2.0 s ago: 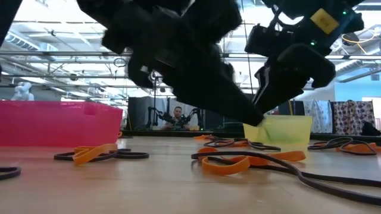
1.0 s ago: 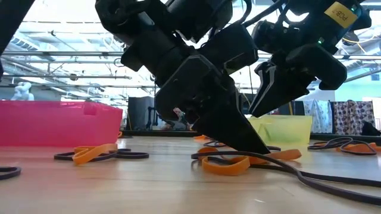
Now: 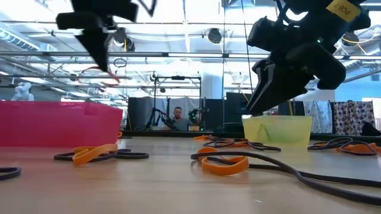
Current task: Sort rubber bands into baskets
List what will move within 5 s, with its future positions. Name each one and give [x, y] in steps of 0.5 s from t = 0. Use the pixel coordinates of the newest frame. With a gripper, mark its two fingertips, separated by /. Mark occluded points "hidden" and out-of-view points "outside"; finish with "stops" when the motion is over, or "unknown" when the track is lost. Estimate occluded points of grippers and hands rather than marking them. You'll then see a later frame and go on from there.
orange rubber band: [99, 76] [67, 96] hidden hidden hidden hidden hidden hidden hidden hidden hidden
orange rubber band: [94, 153] [94, 153] [94, 153] [94, 153] [94, 153] [94, 153] [95, 154] [97, 154] [100, 154] [96, 154] [115, 138]
robot's left gripper: [105, 72]/[105, 72] [65, 95]/[64, 95] [66, 93]/[63, 94] [131, 58]/[125, 53] [135, 132]/[126, 133] [123, 123]/[111, 123] [122, 139]/[108, 144] [131, 141]/[119, 146] [133, 145]/[121, 150] [126, 153]/[113, 157] [129, 149]/[128, 150]

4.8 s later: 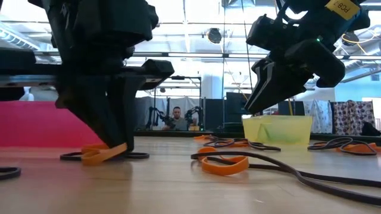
orange rubber band: [103, 154] [133, 114] [83, 90] [66, 94] hidden hidden hidden hidden hidden hidden hidden
robot's left gripper: [130, 151]/[124, 154] [138, 108]/[138, 108] [88, 77]/[88, 77] [70, 97]/[70, 97] [85, 95]/[79, 99] [96, 93]/[90, 98] [157, 72]/[152, 76] [162, 83]/[156, 83] [183, 38]/[181, 33] [183, 44]/[179, 39] [180, 50]/[176, 47]
robot's right gripper: [251, 112]/[247, 110] [251, 112]/[247, 110] [251, 112]/[247, 110] [251, 112]/[247, 110] [251, 112]/[247, 110] [251, 112]/[247, 110] [312, 113]/[310, 113] [375, 128]/[374, 127] [364, 130]/[362, 130] [380, 138]/[368, 136] outside/[376, 150]

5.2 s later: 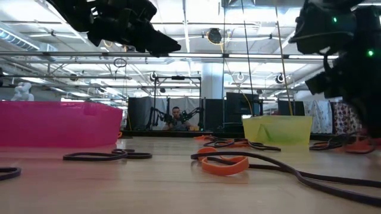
orange rubber band: [361, 141] [334, 112] [311, 94] [304, 87] [267, 58] [265, 57] [263, 63] [257, 67] [258, 70] [259, 102] [260, 146]
black rubber band: [343, 143] [336, 146] stops
robot's left gripper: [181, 48]/[177, 45] [182, 48]/[178, 44] [206, 55]/[202, 48] [237, 80]/[236, 69] [253, 73]/[251, 61] [253, 73]/[251, 61] [252, 75]/[251, 60] [252, 75]/[251, 61] [251, 70]/[251, 68] [251, 69]/[251, 69] [243, 91]/[243, 91]
robot's right gripper: outside/[380, 137] [348, 98]/[348, 98] [318, 94]/[318, 94] [304, 87]/[304, 87] [267, 66]/[267, 66] [260, 59]/[260, 59] [254, 72]/[254, 72] [250, 72]/[250, 72] [249, 73]/[249, 73] [253, 76]/[248, 72] [267, 86]/[257, 79]

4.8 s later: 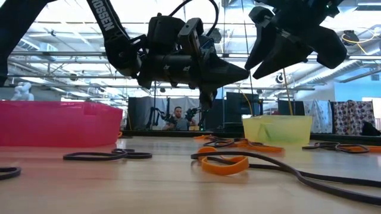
orange rubber band: [260, 146] [260, 147] [260, 147] [207, 129] [155, 110] [102, 92] hidden hidden hidden hidden hidden
robot's left gripper: [248, 75]/[248, 75] [244, 124]/[243, 124] [253, 145]/[248, 152] [252, 150]/[251, 150] [201, 93]/[201, 93] [108, 90]/[108, 90] [69, 111]/[69, 111] [75, 108]/[71, 107] [156, 90]/[155, 89] [198, 120]/[198, 120] [197, 131]/[196, 131]
robot's right gripper: [254, 78]/[246, 70] [292, 95]/[281, 92] [306, 91]/[294, 90] [299, 88]/[288, 87] [290, 85]/[279, 82] [276, 94]/[265, 89] [254, 88]/[249, 82] [249, 90]/[245, 84] [244, 92]/[242, 87] [253, 106]/[251, 101] [256, 107]/[254, 101]

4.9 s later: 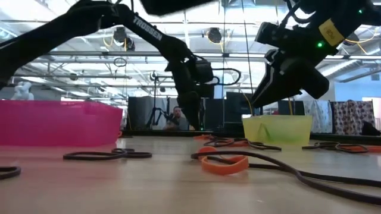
orange rubber band: [204, 137] [204, 137] [204, 137] [204, 137] [205, 137] [198, 125] [197, 90] [202, 93] [205, 95] stops
orange rubber band: [206, 138] [206, 138] [206, 138] [206, 138] [206, 138] [201, 136] [196, 136] stops
robot's left gripper: [198, 131]/[197, 131] [189, 134]/[187, 135] [154, 101]/[154, 101] [130, 94]/[130, 93] [142, 91]/[142, 89] [144, 95]/[144, 94] [164, 67]/[162, 65] [191, 79]/[189, 79] [193, 80]/[192, 79] stops
robot's right gripper: [255, 107]/[253, 101] [256, 106]/[254, 101] [221, 95]/[224, 93] [198, 116]/[202, 115] [198, 141]/[203, 139] [195, 118]/[195, 118] [193, 75]/[193, 75] [197, 79]/[197, 79] [200, 81]/[200, 81] stops

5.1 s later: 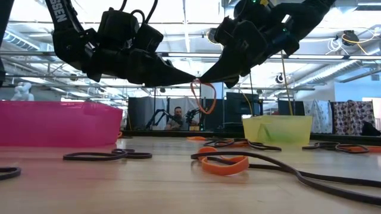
orange rubber band: [204, 96] [201, 92] [194, 91] [185, 95] [108, 96] [87, 106] hidden hidden hidden hidden hidden
robot's left gripper: [196, 79]/[193, 79] [195, 83]/[192, 81] [194, 82]/[194, 82] [186, 85]/[186, 85] [111, 92]/[111, 92] [90, 104]/[90, 104] [87, 106]/[85, 105] [98, 83]/[97, 80] [113, 114]/[114, 115] [115, 133]/[116, 134] [116, 135]/[117, 135]
robot's right gripper: [200, 81]/[200, 81] [197, 77]/[197, 77] [197, 76]/[197, 77] [207, 86]/[204, 91] [211, 91]/[208, 96] [212, 91]/[208, 96] [212, 91]/[208, 96] [213, 93]/[209, 98] [214, 94]/[210, 99] [221, 102]/[216, 106] [221, 103]/[216, 106]

